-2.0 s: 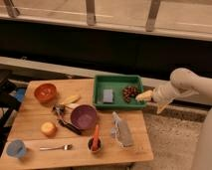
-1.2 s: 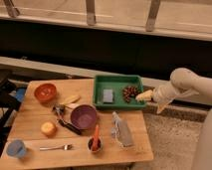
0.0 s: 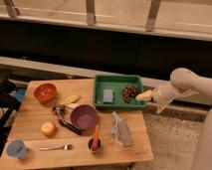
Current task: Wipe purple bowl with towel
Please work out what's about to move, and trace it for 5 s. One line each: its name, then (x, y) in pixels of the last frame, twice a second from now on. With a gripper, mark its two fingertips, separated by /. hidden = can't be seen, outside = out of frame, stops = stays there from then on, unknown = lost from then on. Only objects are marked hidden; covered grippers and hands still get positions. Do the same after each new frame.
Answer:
light blue-grey towel: (116, 126) (116, 126) (116, 126) (116, 126) (116, 126) (116, 125) (119, 125) (118, 119) (111, 116) (106, 116) (101, 117)
robot's right gripper: (140, 99)/(158, 111) (136, 104)/(156, 114) (130, 112)/(150, 121) (122, 117)/(142, 124) (116, 121)/(135, 127) (115, 124)/(128, 127) (126, 120)/(128, 121) (123, 110)/(124, 111) (116, 107)/(117, 107) (114, 109)/(115, 109) (103, 109)/(104, 109)

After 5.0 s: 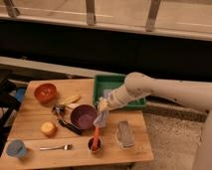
light blue-grey towel: (101, 117) (90, 122) (85, 122) (82, 121) (81, 117) (85, 119) (87, 115) (85, 117) (87, 118) (88, 114) (85, 118)
robot's right gripper: (103, 109)/(104, 109) (93, 113)/(95, 113) (80, 119)/(82, 119) (85, 110)/(86, 109) (82, 111)/(83, 110) (88, 112)/(89, 112) (92, 106)/(93, 106) (85, 112)/(86, 112) (93, 117)/(94, 117) (96, 107)/(97, 107) (89, 113)/(90, 112)

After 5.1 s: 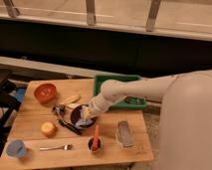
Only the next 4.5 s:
robot's right gripper: (87, 116)/(89, 116) (87, 124)/(89, 123) (89, 112)/(90, 112) (84, 114)/(85, 114) (79, 126)/(80, 126) (86, 120)/(87, 120) (92, 107)/(94, 107) (89, 108)/(90, 108) (84, 117)/(86, 117) (85, 108)/(86, 108)

